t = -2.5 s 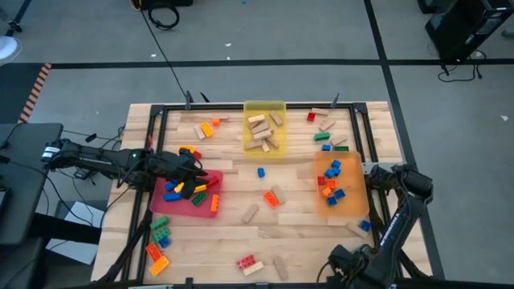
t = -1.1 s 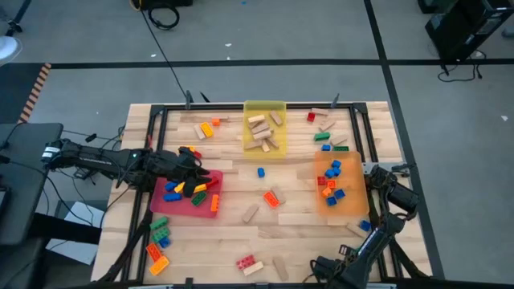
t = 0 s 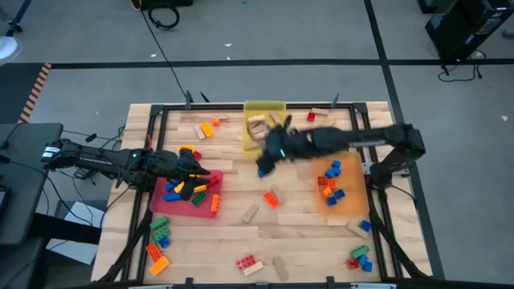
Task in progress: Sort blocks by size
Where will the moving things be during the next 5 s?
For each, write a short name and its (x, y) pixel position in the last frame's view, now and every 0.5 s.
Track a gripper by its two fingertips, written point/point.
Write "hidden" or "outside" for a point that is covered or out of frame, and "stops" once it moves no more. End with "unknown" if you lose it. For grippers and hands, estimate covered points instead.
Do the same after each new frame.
robot's right gripper: (264, 151)/(267, 149) (265, 129)/(268, 128) (263, 135)/(271, 129) (296, 125)/(306, 121) (320, 130)/(330, 128) (322, 136)/(333, 134) (321, 147)/(332, 147) (321, 148)/(330, 148) (322, 149)/(328, 149) (324, 136)/(331, 136) (336, 164)/(343, 164)

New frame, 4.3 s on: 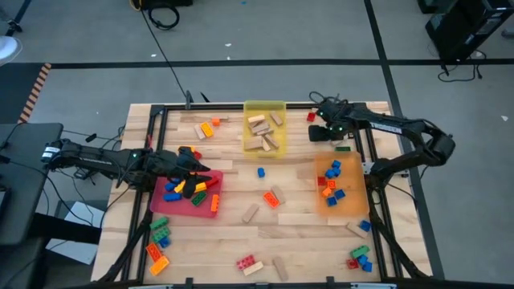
robot's left gripper: (211, 170)/(212, 178) (212, 170)/(213, 178) (212, 169)/(213, 177) (213, 169)/(214, 177) (213, 169)/(214, 177) (212, 169)/(214, 178) (239, 170)/(243, 178) (273, 189)/(270, 198) (279, 196)/(275, 204) (274, 196)/(269, 204) (272, 197)/(270, 201)
robot's right gripper: (320, 139)/(327, 139) (334, 149)/(341, 150) (341, 180)/(349, 180) (341, 181)/(352, 181) (336, 181)/(349, 180) (326, 178)/(338, 176) (327, 181)/(339, 178) (327, 182)/(338, 177) (327, 181)/(337, 174) stops

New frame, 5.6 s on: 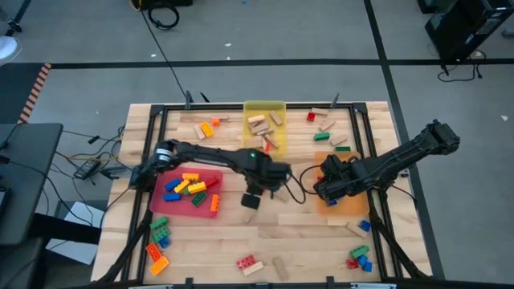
large yellow brick: (159, 265) (159, 265) (159, 265) (159, 265) (159, 265) (159, 265) (159, 265) (159, 265) (158, 269) (157, 273) (157, 275)
robot's left gripper: (261, 187)/(259, 191) (225, 174)/(226, 178) (207, 188)/(208, 193) (205, 187)/(206, 195) (198, 186)/(200, 194) (195, 184)/(200, 192) (200, 181)/(210, 191) (182, 208)/(191, 219) (168, 235)/(178, 245) (164, 257)/(172, 270) (162, 257)/(170, 270)
robot's right gripper: (324, 180)/(334, 172) (322, 180)/(333, 172) (317, 182)/(327, 175) (315, 183)/(325, 176) (314, 182)/(325, 177) (314, 182)/(325, 177) stops

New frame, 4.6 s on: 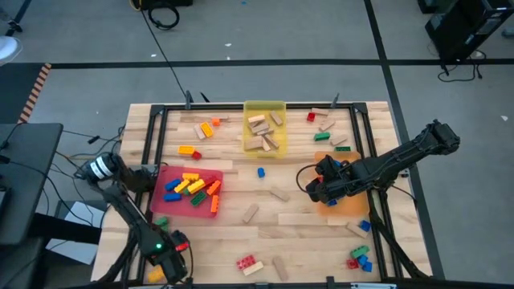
robot's left gripper: (163, 257)/(170, 270) (162, 258)/(170, 271) (165, 268)/(172, 281) (159, 271)/(167, 284) (157, 274)/(162, 285) (159, 273)/(163, 280) (184, 254)/(188, 261) (190, 202)/(194, 209) (198, 190)/(200, 198) (197, 187)/(201, 199) (210, 191)/(214, 203)
robot's right gripper: (313, 183)/(323, 176) (311, 184)/(321, 176) (310, 181)/(321, 174) (308, 180)/(318, 174) (308, 181)/(318, 174) (308, 180)/(318, 173) (307, 180)/(317, 173) (304, 181)/(313, 174) stops

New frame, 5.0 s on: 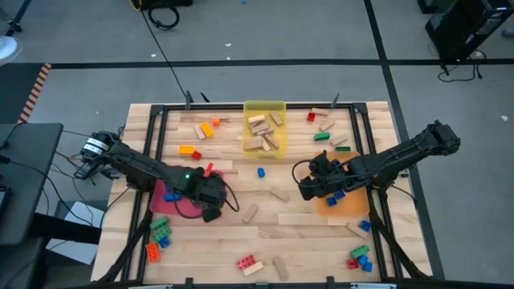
robot's left gripper: (210, 191)/(214, 203) (246, 194)/(247, 208) (234, 190)/(235, 203) (220, 190)/(218, 203) stops
robot's right gripper: (301, 181)/(311, 175) (289, 190)/(295, 179) (291, 192)/(297, 178) (329, 228)/(338, 215) (355, 235)/(367, 226) (365, 235)/(375, 232) (365, 235)/(372, 233) (356, 238)/(362, 237) (344, 240)/(350, 238) (343, 237)/(354, 232) (341, 241)/(352, 236)

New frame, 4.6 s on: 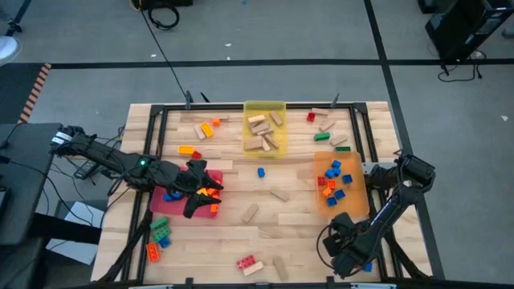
robot's left gripper: (224, 189)/(222, 202) (224, 189)/(222, 201) (224, 189)/(222, 201) (225, 186)/(223, 199) (220, 165)/(220, 178) (214, 142)/(217, 154) (213, 137)/(217, 148) stops
robot's right gripper: (342, 237)/(354, 232) (341, 242)/(350, 238) (338, 253)/(344, 250) (306, 233)/(311, 230) (270, 180)/(275, 176) (255, 128)/(260, 125) (262, 136)/(266, 133) (260, 133)/(268, 125) (299, 105)/(312, 98) (322, 119)/(336, 118) (322, 121)/(334, 124)

